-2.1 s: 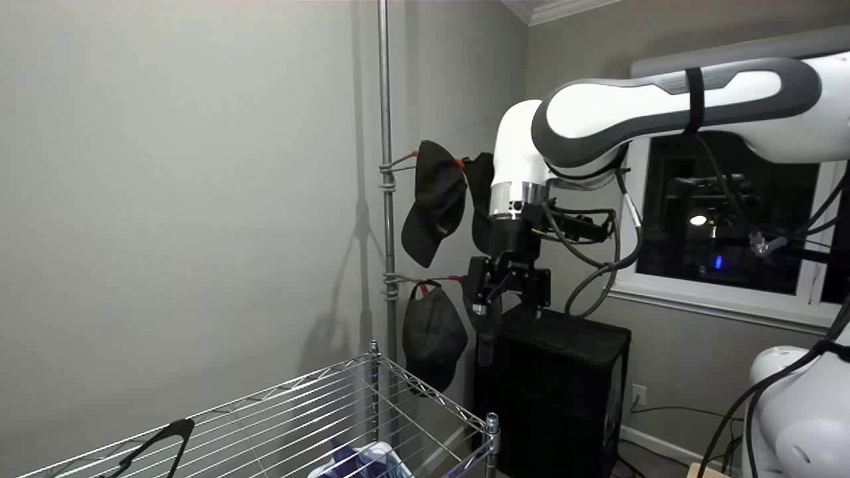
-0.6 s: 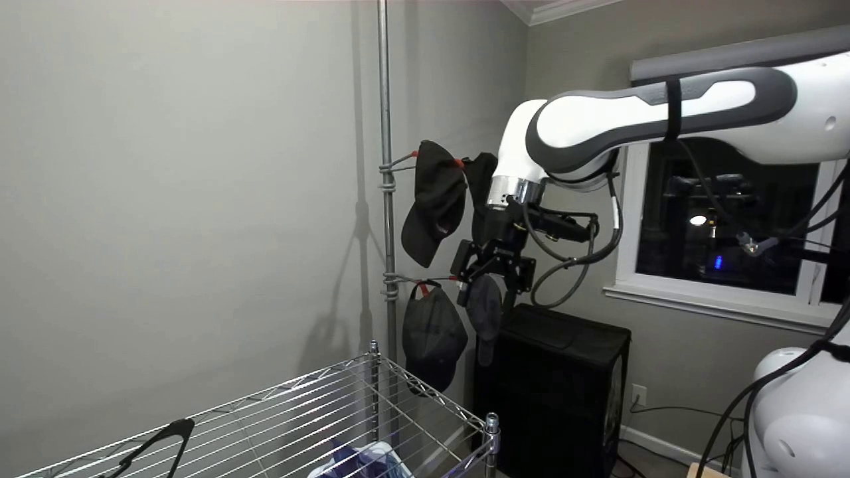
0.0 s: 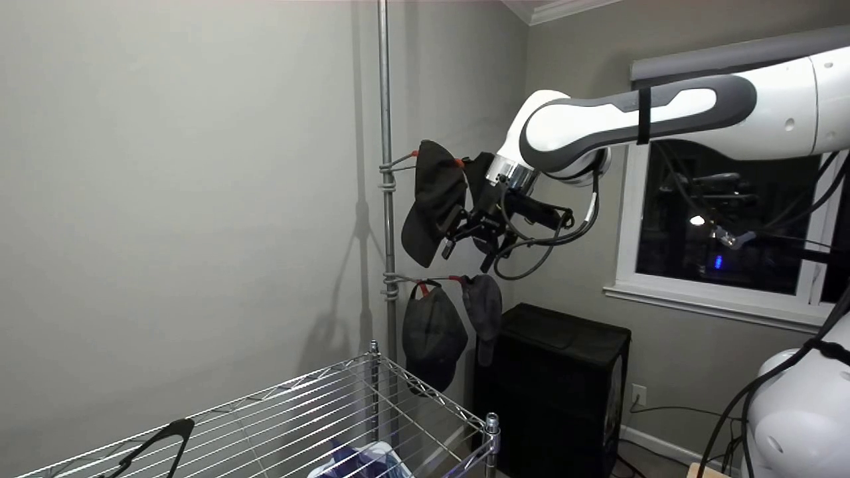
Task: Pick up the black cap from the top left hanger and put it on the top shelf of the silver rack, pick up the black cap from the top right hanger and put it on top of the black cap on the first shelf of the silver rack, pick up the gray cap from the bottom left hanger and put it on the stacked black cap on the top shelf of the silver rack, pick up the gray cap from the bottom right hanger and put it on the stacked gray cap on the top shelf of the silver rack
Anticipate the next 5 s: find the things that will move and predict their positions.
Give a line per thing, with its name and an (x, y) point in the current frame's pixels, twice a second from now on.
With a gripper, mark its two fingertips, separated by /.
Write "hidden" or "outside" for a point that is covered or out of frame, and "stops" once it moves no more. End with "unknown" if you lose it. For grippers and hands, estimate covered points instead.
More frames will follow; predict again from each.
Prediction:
black cap with red and white text: (434, 203) (434, 203) (434, 203) (434, 203) (434, 203) (432, 203) (427, 203) (430, 202) (442, 188) (440, 166) (422, 177)
gripper: (482, 271)/(446, 259) (487, 236)/(458, 223) (490, 194)/(466, 180) (487, 152)/(465, 134) (469, 160)/(446, 143) (453, 169)/(433, 157) (446, 170)/(438, 165) (445, 169)/(445, 169) (454, 141)/(454, 141) (454, 116)/(453, 116) (438, 102)/(437, 101)

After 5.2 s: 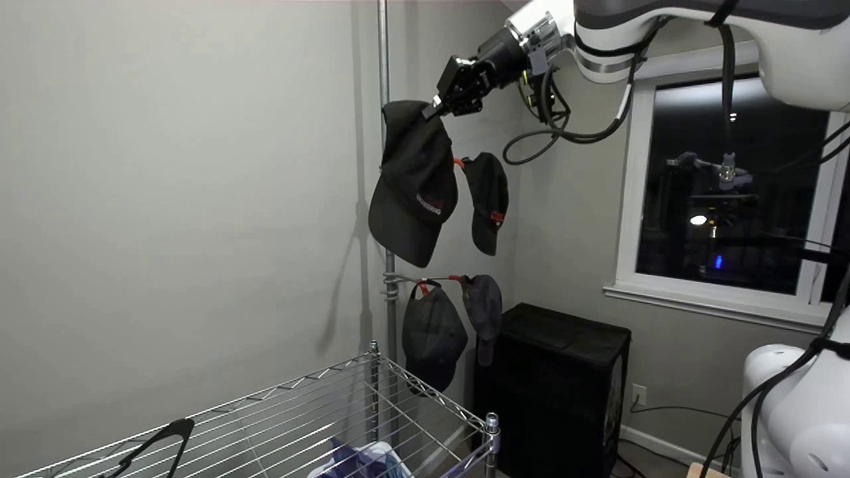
black cap with red and white text: (414, 182) (394, 257) (388, 322) (399, 358) (394, 378) (378, 396) (368, 406) stops
gripper: (426, 119)/(425, 119) (394, 207)/(393, 207) (386, 259)/(385, 259) (401, 300)/(401, 301) (405, 323)/(404, 324) (388, 325)/(386, 326) (382, 311)/(367, 318) (394, 294)/(364, 305) (448, 261)/(418, 267) (504, 244)/(474, 241) (537, 244)/(506, 237)

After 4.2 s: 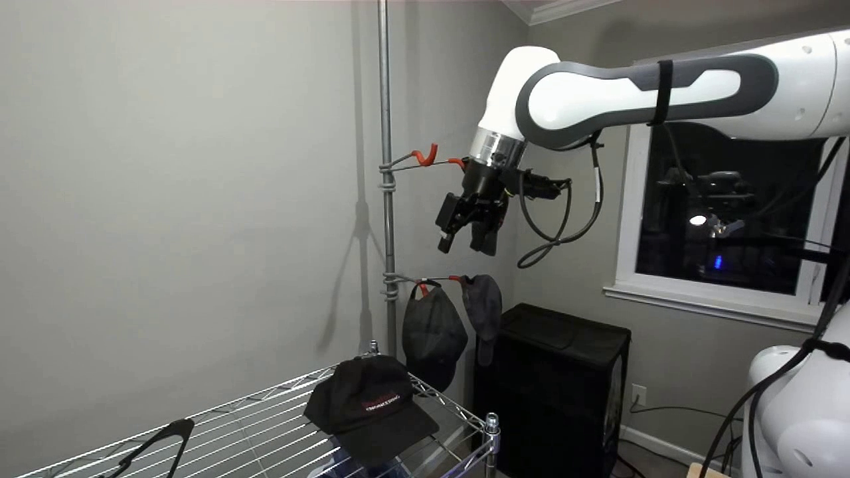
black cap with large red logo: (487, 200) (487, 200) (487, 200) (487, 200) (487, 200) (487, 200) (487, 200) (487, 200) (488, 196) (495, 188) (506, 167)
gripper: (473, 250)/(444, 251) (518, 244)/(488, 239) (540, 238)/(511, 231) (527, 213)/(500, 204) (530, 181)/(503, 174) (525, 171)/(499, 166) (516, 174)/(490, 170) (507, 175)/(491, 174) (499, 177)/(497, 177) (504, 167)/(503, 167) (518, 138)/(517, 138)

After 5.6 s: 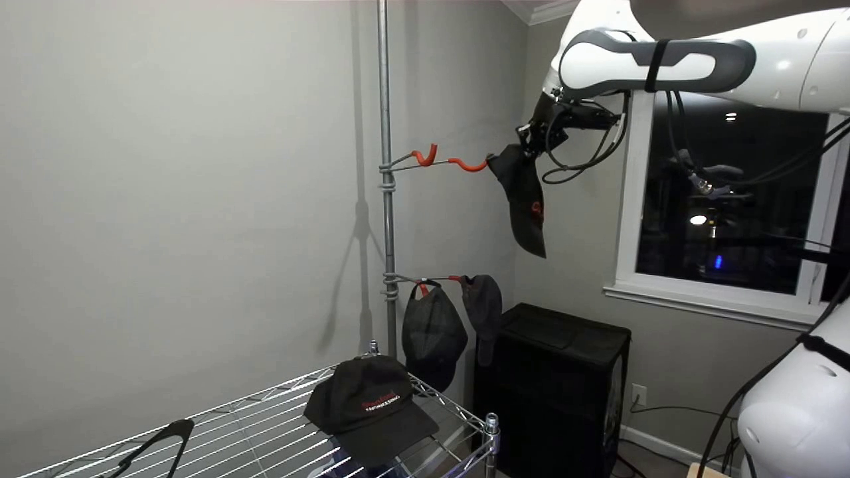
black cap with large red logo: (521, 197) (503, 231) (484, 266) (453, 310) (410, 350) (385, 358) (386, 374) (386, 390) (386, 400) stops
gripper: (529, 164)/(528, 164) (509, 196)/(508, 196) (488, 219)/(486, 219) (456, 252)/(455, 252) (414, 290)/(413, 291) (385, 297)/(384, 298) (382, 312)/(375, 316) (389, 306)/(362, 319) (412, 278)/(374, 292) (439, 274)/(406, 284) (482, 286)/(452, 294)

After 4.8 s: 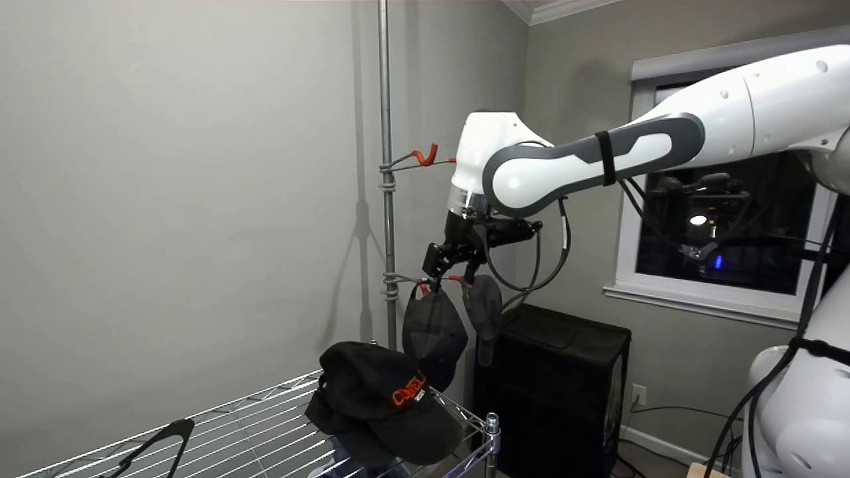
dark gray perforated cap: (433, 339) (433, 339) (433, 339) (433, 339) (433, 339) (433, 339) (431, 338) (430, 336) (430, 317) (440, 300) (441, 303)
gripper: (467, 281)/(435, 290) (492, 290)/(464, 298) (498, 295)/(474, 304) (484, 307)/(461, 314) (466, 309)/(443, 314) (455, 310)/(435, 315) (447, 313)/(439, 315) (442, 313)/(442, 313) (443, 287)/(442, 287) (458, 261)/(457, 261) (464, 261)/(464, 261)

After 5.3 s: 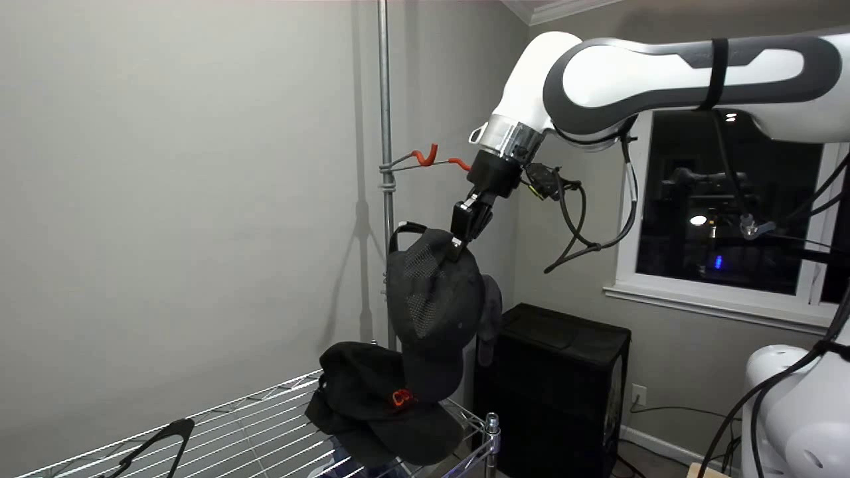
dark gray perforated cap: (434, 309) (408, 325) (402, 361) (390, 366) (391, 390) (394, 404) stops
gripper: (453, 259)/(452, 259) (420, 259)/(420, 259) (408, 292)/(407, 293) (386, 297)/(386, 298) (382, 291)/(371, 294) (389, 274)/(362, 281) (418, 262)/(385, 264) (474, 259)/(444, 257) (514, 277)/(483, 274) (532, 289)/(504, 286) (532, 299)/(505, 298)

